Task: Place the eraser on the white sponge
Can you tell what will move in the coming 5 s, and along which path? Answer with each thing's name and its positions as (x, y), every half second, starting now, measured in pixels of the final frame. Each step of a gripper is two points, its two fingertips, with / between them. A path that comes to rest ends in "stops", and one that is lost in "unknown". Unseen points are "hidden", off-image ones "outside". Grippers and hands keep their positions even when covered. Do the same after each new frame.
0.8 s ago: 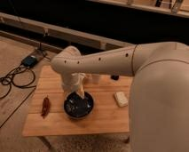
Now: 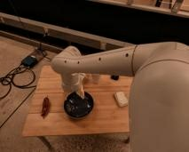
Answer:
robot's right gripper: (66, 100)/(84, 98) (66, 100)/(84, 98) (66, 100)/(84, 98) (66, 100)/(84, 98) (69, 94)/(87, 92) (81, 81)/(97, 81) (94, 76)/(109, 76) (103, 73)/(117, 73) (108, 71)/(122, 72) (109, 73)/(123, 74) (109, 74)/(122, 75)

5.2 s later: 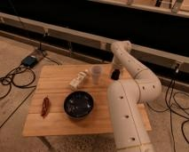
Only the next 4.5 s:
black eraser: (116, 73) (116, 73) (116, 73) (115, 74) (115, 73) (115, 72) (116, 74) (120, 85) (121, 91) (121, 94)
robot's right gripper: (109, 75)/(122, 76) (110, 77)/(122, 78) (110, 79)/(121, 79) (114, 79)/(115, 79) (114, 77)/(115, 77) (114, 77)/(115, 77) (115, 79)/(116, 79) (119, 90)/(120, 90) (121, 96)/(122, 96) (119, 99)/(123, 99)

